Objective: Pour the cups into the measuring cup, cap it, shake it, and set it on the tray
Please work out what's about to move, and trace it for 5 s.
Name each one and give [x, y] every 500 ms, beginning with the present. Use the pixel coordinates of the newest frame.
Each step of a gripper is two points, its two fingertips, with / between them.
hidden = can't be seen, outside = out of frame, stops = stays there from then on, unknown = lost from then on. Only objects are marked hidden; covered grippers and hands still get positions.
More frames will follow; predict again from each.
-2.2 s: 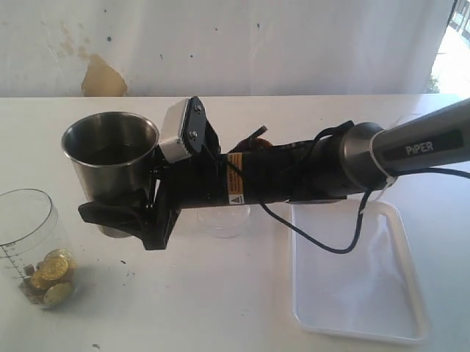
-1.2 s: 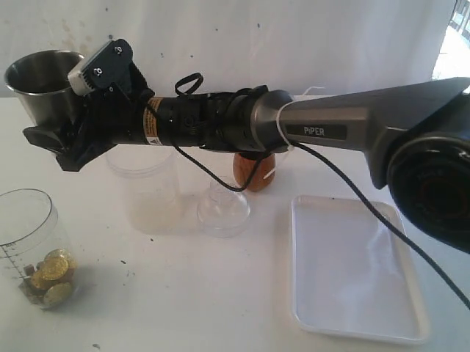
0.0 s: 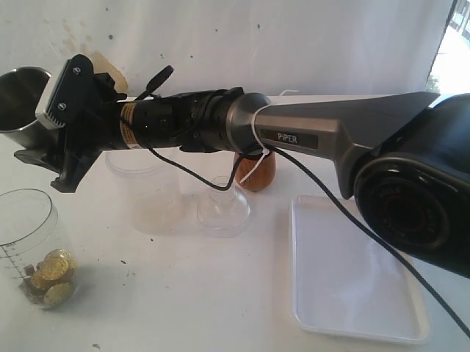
stainless steel cup: [32, 113] [30, 117] [28, 122] [27, 123] [26, 125] [25, 129] [22, 135] [22, 142] [23, 147] [25, 149] [25, 151]
robot's right gripper: [16, 153]/[38, 107] [17, 156]/[34, 107] [20, 162]/[32, 110] [21, 163]/[30, 110] [23, 163]/[28, 108] [24, 164]/[26, 109] [25, 165]/[19, 109] [30, 171]/[19, 116] [36, 172]/[21, 118] [41, 169]/[23, 117] [42, 169]/[22, 117]

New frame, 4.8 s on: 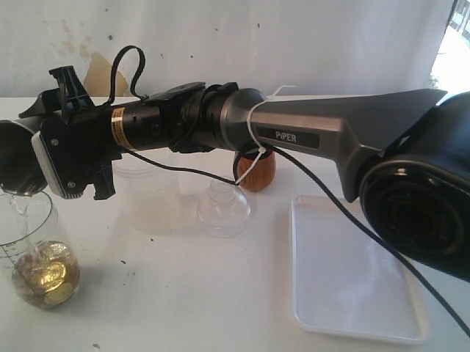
stainless steel cup: [25, 150] [26, 151] [26, 151] [24, 136] [16, 95] [21, 58] [78, 49] [132, 97] [135, 218] [125, 238] [122, 245]
robot's right gripper: [42, 169]/[22, 117] [42, 168]/[21, 116] [43, 165]/[22, 114] [45, 165]/[23, 113] [25, 153]/[28, 98] outside/[18, 44] [39, 63]/[86, 39] [100, 133]/[143, 99] [111, 262]/[142, 217] [94, 271]/[121, 224] [99, 280]/[123, 234]

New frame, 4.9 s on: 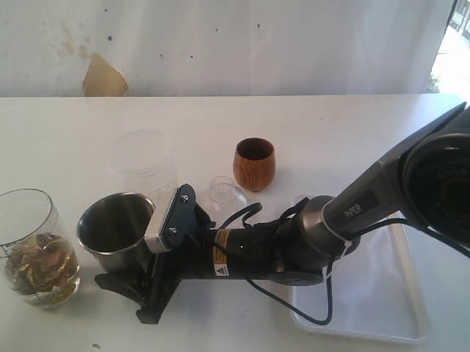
robot's right gripper: [98, 280]/[122, 233] [102, 282]/[126, 236] [102, 279]/[127, 232] [102, 279]/[127, 231] [94, 274]/[131, 211] [88, 256]/[126, 190] [69, 218]/[116, 152] [241, 174]/[309, 148] [215, 169]/[276, 159] [201, 188]/[246, 179] [208, 199]/[244, 190]

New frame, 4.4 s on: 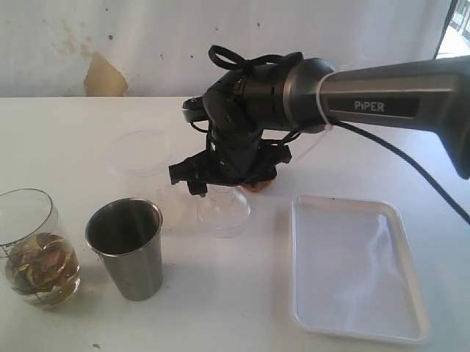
clear domed lid: [223, 208] [224, 206] [224, 204] [224, 202] [230, 198] [234, 183] [196, 163] [109, 188] [35, 185] [16, 200] [16, 203]
robot's right gripper: [204, 190]/[249, 181] [208, 198]/[244, 190] [207, 192]/[238, 183] [202, 183]/[236, 171] [208, 186]/[234, 176] [217, 164]/[246, 153] [182, 141]/[217, 132] [96, 163]/[143, 153] outside/[43, 126] outside/[24, 155] outside/[20, 160]

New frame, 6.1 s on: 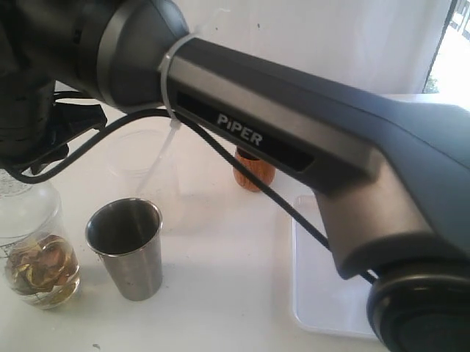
robot's right gripper: outside/[31, 165] outside/[26, 161] outside/[27, 168] outside/[27, 168] outside/[25, 168] outside/[18, 159] outside/[17, 120] [33, 160]/[33, 160] [17, 165]/[17, 165] outside outside

